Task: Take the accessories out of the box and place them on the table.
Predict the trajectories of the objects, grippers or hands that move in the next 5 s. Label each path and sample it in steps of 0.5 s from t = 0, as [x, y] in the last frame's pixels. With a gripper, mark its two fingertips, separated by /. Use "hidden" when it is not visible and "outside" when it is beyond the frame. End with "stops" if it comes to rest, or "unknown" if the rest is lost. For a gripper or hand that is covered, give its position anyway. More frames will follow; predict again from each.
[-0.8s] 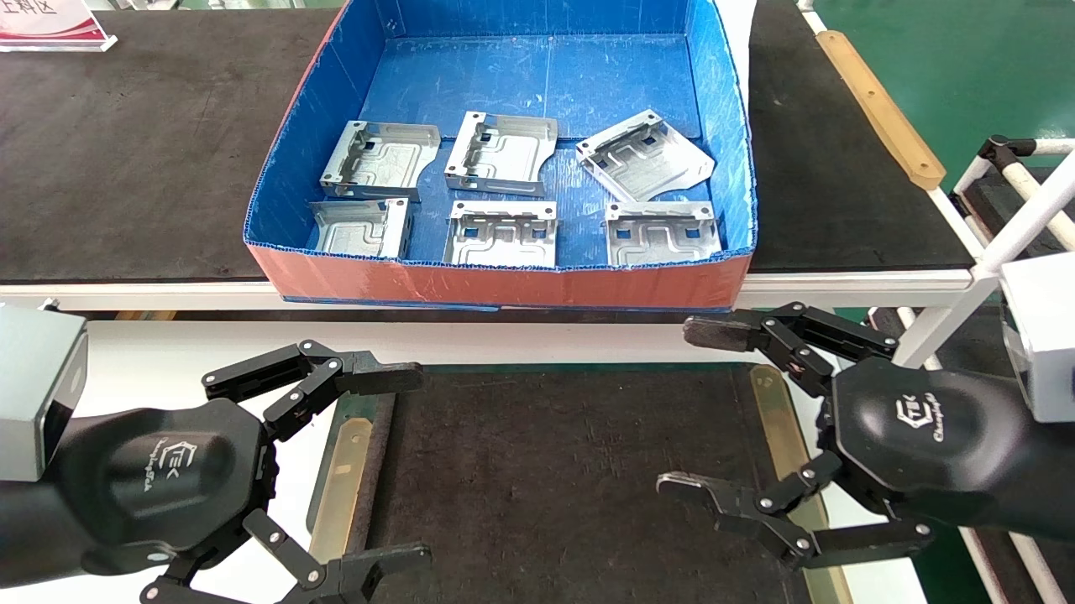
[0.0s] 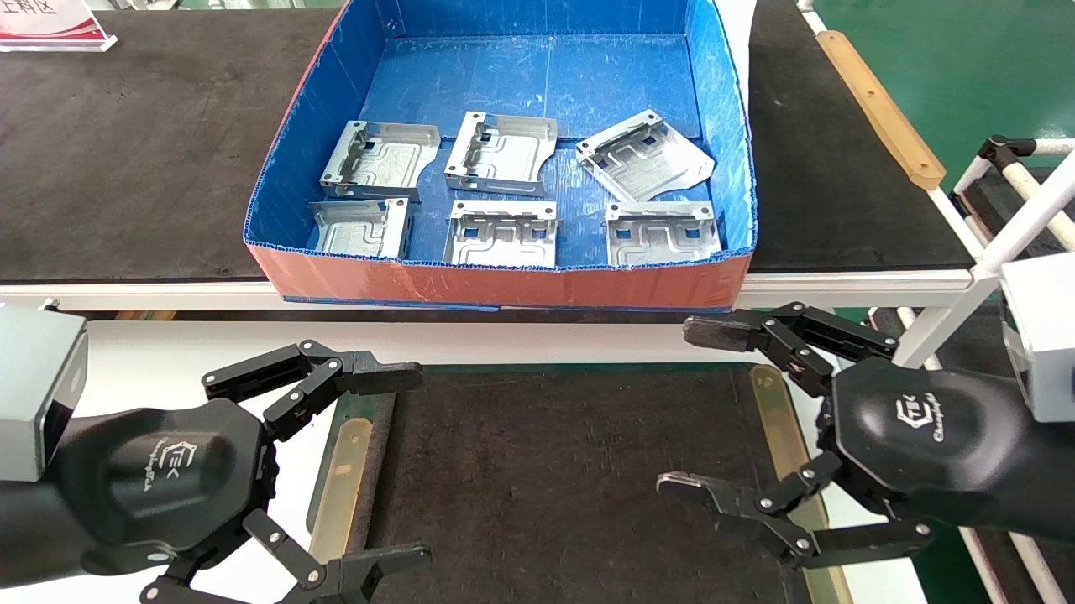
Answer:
silver metal bracket: [501, 153] [501, 153] [501, 153] [501, 153] [501, 153] [500, 151] [499, 150] [499, 149] [503, 150] [516, 149] [531, 135]
robot's left gripper: [408, 498]/[402, 365] [451, 400]/[424, 307] [463, 268]/[420, 209] [460, 183]/[409, 140] [483, 165]/[433, 126] [479, 161]/[428, 124] [476, 164]/[426, 128] [474, 161]/[432, 130] [467, 153]/[445, 137] [466, 143]/[457, 136] [473, 113]/[465, 106]
robot's right gripper: [709, 462]/[720, 347] [709, 462]/[720, 347] [709, 462]/[720, 347] [709, 462]/[720, 347] [709, 462]/[720, 347] [709, 461]/[720, 347] [708, 460]/[720, 347] [701, 449]/[712, 353] [690, 423]/[697, 371] [688, 403]/[690, 387] [688, 406]/[691, 385]

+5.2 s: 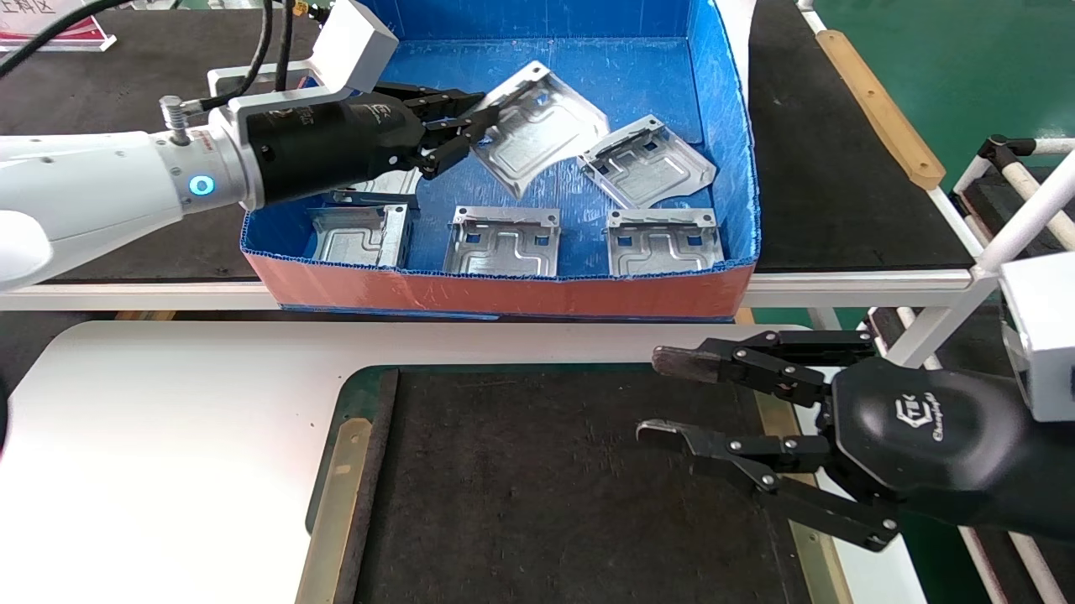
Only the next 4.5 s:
silver metal bracket: [537, 128] [556, 228] [543, 419] [570, 492] [627, 468] [678, 449] [699, 458] [696, 463] [692, 467] [690, 470]
robot's left gripper: [483, 113]/[476, 104] [510, 174]/[506, 160] [513, 340]/[512, 325] [551, 437]/[552, 425] [614, 411]/[613, 401] [647, 397]/[646, 387] [666, 412]/[665, 402] [663, 417]/[662, 406] [662, 422]/[659, 399] [655, 427]/[642, 377]
robot's right gripper: [689, 412]/[693, 379] [696, 439]/[705, 360] [706, 457]/[718, 348] stops

